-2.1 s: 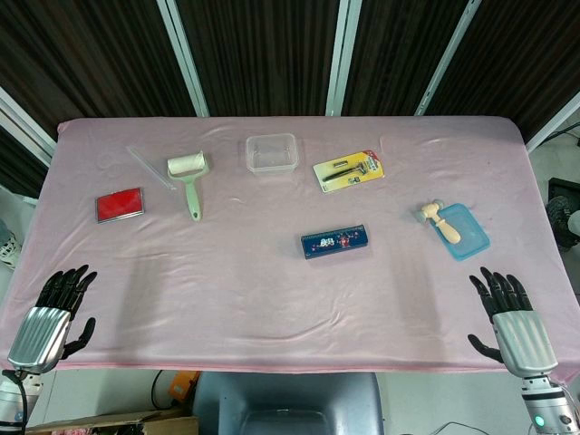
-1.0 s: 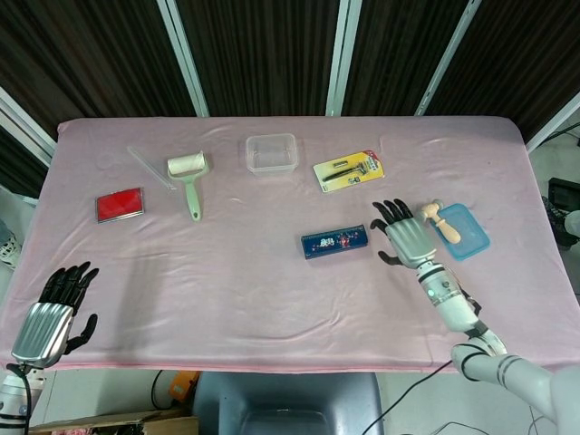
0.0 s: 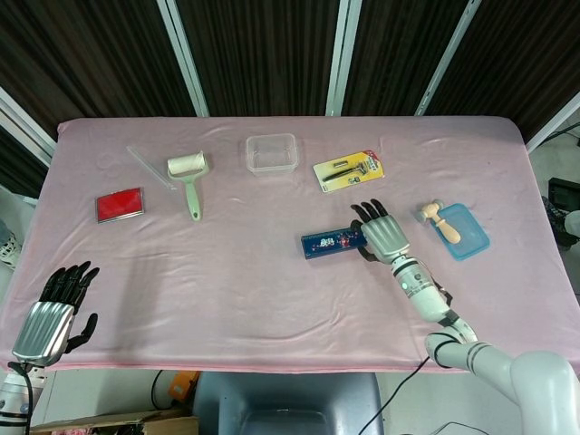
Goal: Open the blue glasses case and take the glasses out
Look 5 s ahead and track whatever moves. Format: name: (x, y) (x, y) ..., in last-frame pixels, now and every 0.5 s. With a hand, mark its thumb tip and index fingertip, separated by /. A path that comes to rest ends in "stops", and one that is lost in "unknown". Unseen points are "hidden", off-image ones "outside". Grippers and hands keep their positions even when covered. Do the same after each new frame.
blue glasses case: (334, 242) (334, 242) (334, 241) (332, 239) (332, 238) (331, 237) (330, 234) (328, 231) (325, 241) (341, 257) (356, 248)
round wire-frame glasses: hidden hidden hidden hidden hidden (332, 242) (332, 242) (330, 243) (329, 252) (354, 260) (371, 250)
left robot hand: (95, 314)/(99, 268) (95, 314)/(99, 268) (95, 314)/(98, 268) (94, 313)/(97, 267) (95, 312)/(98, 267) (95, 313)/(99, 268) (96, 314)/(100, 268) (96, 314)/(100, 268) (98, 316)/(103, 271) (102, 320)/(109, 275) (104, 320)/(111, 276)
right robot hand: (359, 247)/(352, 228) (358, 246)/(352, 230) (357, 243)/(350, 227) (349, 231)/(343, 217) (350, 230)/(337, 203) (353, 257)/(340, 229) (341, 262)/(328, 237) (330, 265)/(319, 243) (333, 278)/(321, 259) (369, 285)/(357, 265) (390, 272)/(379, 245)

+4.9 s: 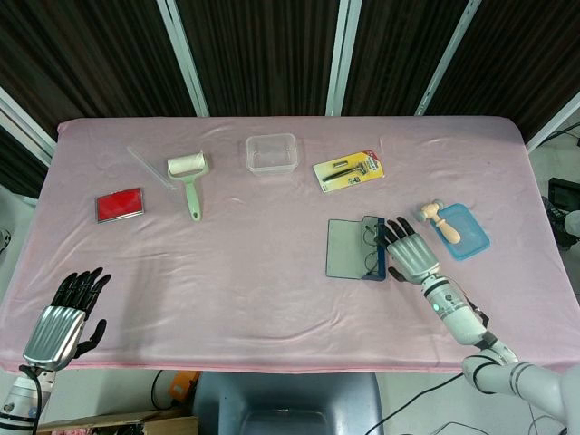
blue glasses case: (356, 248) (356, 248) (356, 248) (356, 250) (357, 260) (329, 274) (333, 295) (354, 276) stops
round wire-frame glasses: (371, 250) (371, 250) (371, 250) (371, 252) (372, 261) (345, 266) (338, 280) (353, 261) stops
right robot hand: (390, 268)/(378, 243) (393, 289)/(382, 256) (381, 296)/(366, 273) (375, 292)/(367, 274) (372, 293)/(368, 283) (353, 303)/(343, 289) (367, 301)/(356, 293) (383, 275)/(358, 247) (380, 269)/(361, 231) (352, 254)/(345, 237) (355, 256)/(351, 242)

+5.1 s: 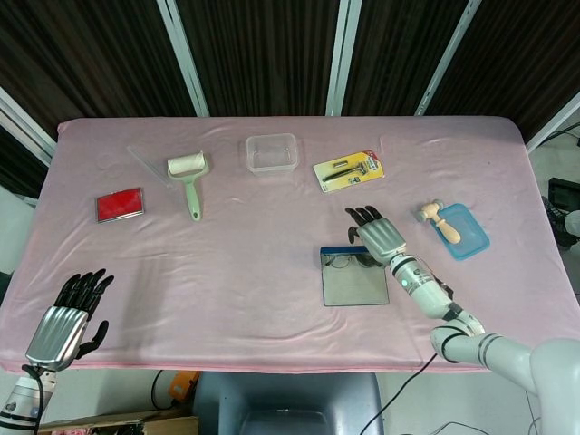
blue glasses case: (354, 276) (353, 275) (349, 270) (343, 256) (341, 252) (350, 242) (378, 236) stops
round wire-frame glasses: (353, 261) (352, 259) (348, 254) (342, 247) (339, 271) (344, 277) stops
right robot hand: (356, 256)/(352, 243) (352, 254)/(349, 243) (348, 249)/(346, 240) (343, 236)/(343, 226) (342, 234)/(341, 224) (352, 224)/(351, 214) (382, 217)/(382, 206) (377, 233)/(370, 192) (359, 271)/(349, 247) (359, 279)/(357, 269) (352, 278)/(351, 270)

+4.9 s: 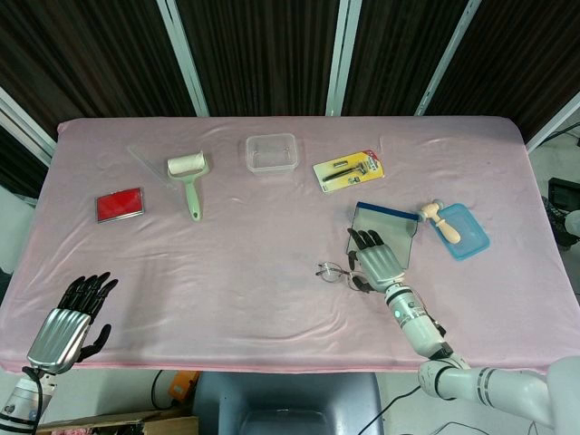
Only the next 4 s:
round wire-frame glasses: (344, 277) (344, 277) (346, 277) (346, 277) (328, 271) (288, 257) (267, 252) stops
left robot hand: (108, 325)/(117, 280) (110, 326)/(119, 282) (111, 327)/(121, 283) (110, 327)/(120, 283) (109, 326)/(118, 281) (108, 326)/(117, 280) (109, 327)/(118, 282) (103, 324)/(111, 278) (96, 318)/(101, 273)
right robot hand: (353, 278)/(353, 270) (348, 278)/(347, 271) (347, 275)/(346, 270) (345, 276)/(344, 269) (328, 270)/(327, 264) (286, 258)/(283, 246) (271, 256)/(260, 222) (349, 276)/(341, 230) (453, 304)/(454, 251)

